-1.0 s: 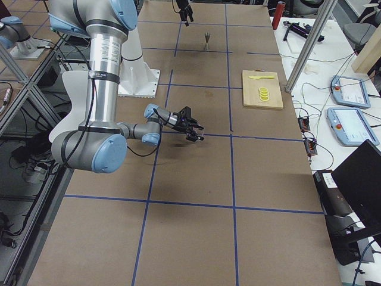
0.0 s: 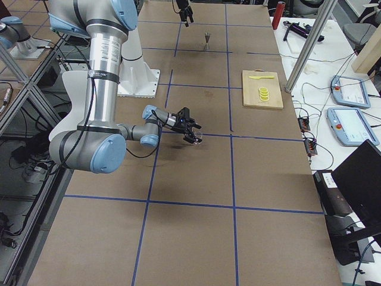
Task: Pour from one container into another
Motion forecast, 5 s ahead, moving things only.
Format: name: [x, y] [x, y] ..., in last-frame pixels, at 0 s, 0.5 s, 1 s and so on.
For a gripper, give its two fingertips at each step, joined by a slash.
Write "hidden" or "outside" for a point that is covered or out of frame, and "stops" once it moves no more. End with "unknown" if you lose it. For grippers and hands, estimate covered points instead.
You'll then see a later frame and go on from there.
robot's left gripper: [193, 25]/[188, 29] [192, 25]/[187, 28] [198, 18]/[192, 22] [211, 7]/[205, 13] outside/[213, 7] outside/[219, 6] outside/[230, 5] outside/[235, 0] outside outside outside
robot's right gripper: [201, 129]/[202, 141] [197, 128]/[198, 141] [192, 127]/[194, 140] [186, 126]/[188, 139] [173, 122]/[175, 135] [169, 109]/[169, 123] [184, 107]/[186, 120] [199, 130]/[204, 145] [206, 147]/[212, 165] [213, 151]/[216, 169] [213, 161]/[214, 181]

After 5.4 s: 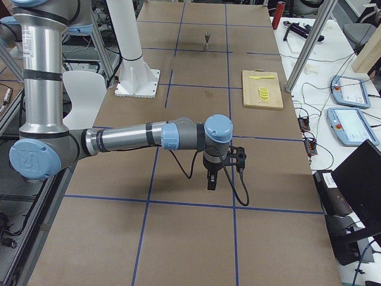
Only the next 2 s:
robot's right gripper: [212, 167]/[211, 187] [212, 178]/[212, 199] [213, 181]/[211, 203] stops

